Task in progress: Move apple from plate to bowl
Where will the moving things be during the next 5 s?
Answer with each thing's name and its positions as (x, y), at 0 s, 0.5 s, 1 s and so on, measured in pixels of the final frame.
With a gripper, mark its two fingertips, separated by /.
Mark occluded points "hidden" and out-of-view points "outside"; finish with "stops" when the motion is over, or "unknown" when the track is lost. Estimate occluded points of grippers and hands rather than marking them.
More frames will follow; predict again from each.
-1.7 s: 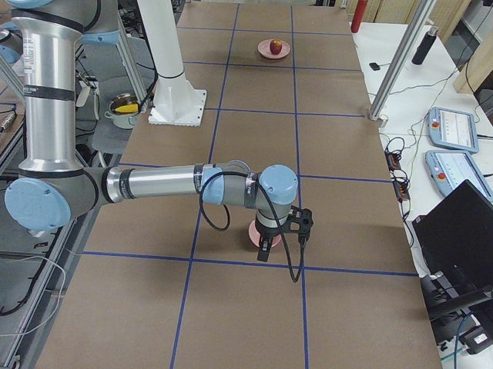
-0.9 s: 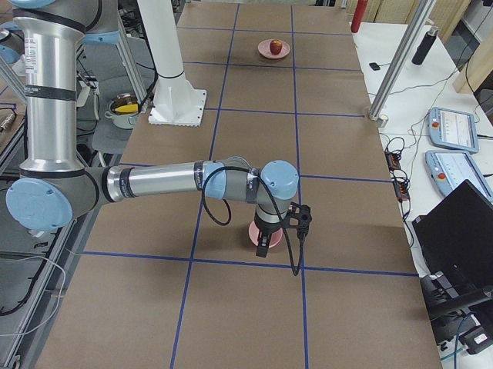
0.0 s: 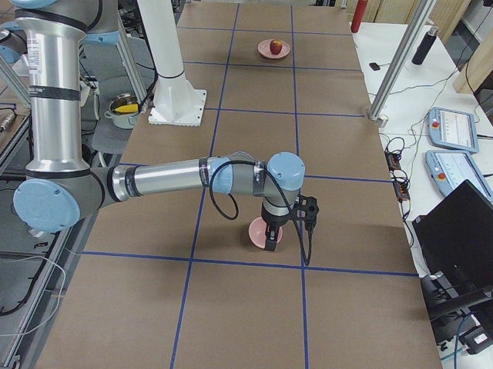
robot's left gripper: outside outside outside outside outside/(277, 0) outside outside outside outside/(279, 0) (279, 4)/(280, 11) (277, 20)/(279, 26)
robot's right gripper: (272, 220)/(269, 246) (272, 217)/(271, 243) (276, 224)/(277, 250) (272, 226)/(275, 251) (265, 227)/(268, 251) (261, 233)/(264, 257) (263, 239)/(265, 257) (266, 238)/(266, 239) (275, 214)/(275, 215) (291, 176)/(291, 177) (297, 149)/(297, 149)

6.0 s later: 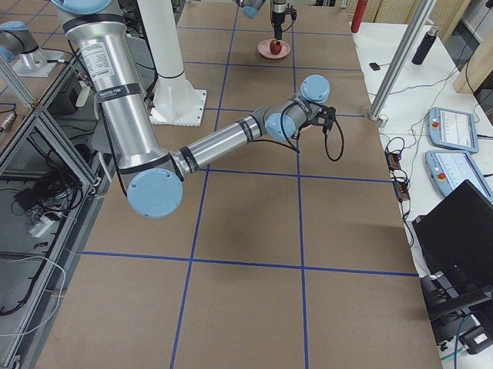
pink bowl: hidden hidden hidden hidden hidden (293, 110) (288, 103) (286, 101) (285, 100) (286, 102) (287, 103)
robot's right gripper: (294, 130)/(294, 131) (294, 129)/(294, 130) (294, 128)/(294, 129) (294, 127)/(293, 128) (293, 126)/(293, 127) (290, 119)/(289, 119) (284, 111)/(284, 112) (277, 108)/(277, 109) (282, 110)/(282, 110) (287, 110)/(287, 111) (286, 111)/(286, 112)

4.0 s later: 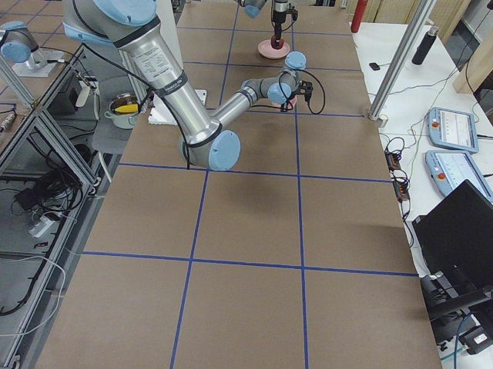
red apple: (277, 42) (279, 43) (281, 44) (284, 48) (286, 52) (287, 63) (287, 83) (287, 94) (287, 102) stops
robot's left gripper: (275, 40)/(275, 45) (277, 41)/(278, 46) (278, 41)/(279, 46) (278, 41)/(279, 46) (284, 44)/(287, 50) (283, 62)/(288, 68) (283, 81)/(288, 88) (283, 96)/(288, 104) (283, 100)/(287, 108) (285, 95)/(290, 105) (284, 57)/(286, 67)
robot's right gripper: (282, 109)/(282, 110) (287, 110)/(287, 111) (286, 111)/(286, 112) (287, 107)/(287, 112) (296, 98)/(294, 112) (302, 119)/(301, 134) (306, 143)/(306, 158) (307, 147)/(308, 163) (305, 146)/(307, 162) (307, 147)/(309, 164) (304, 171)/(309, 190)

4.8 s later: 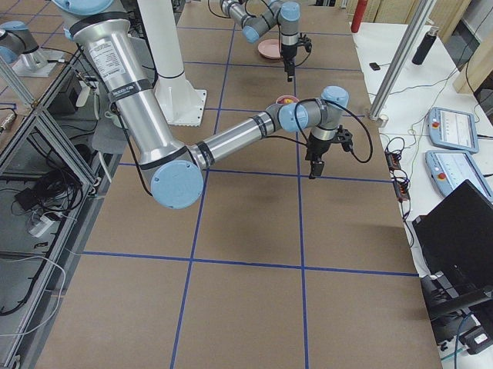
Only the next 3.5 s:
robot's left gripper: (286, 73)/(288, 82) (284, 33)/(284, 43) (286, 10)/(284, 18) outside/(282, 5) outside/(275, 1) stops
robot's right gripper: (307, 160)/(311, 177) (294, 196)/(299, 217) (285, 219)/(288, 244) (285, 228)/(288, 253) (285, 230)/(287, 256) stops

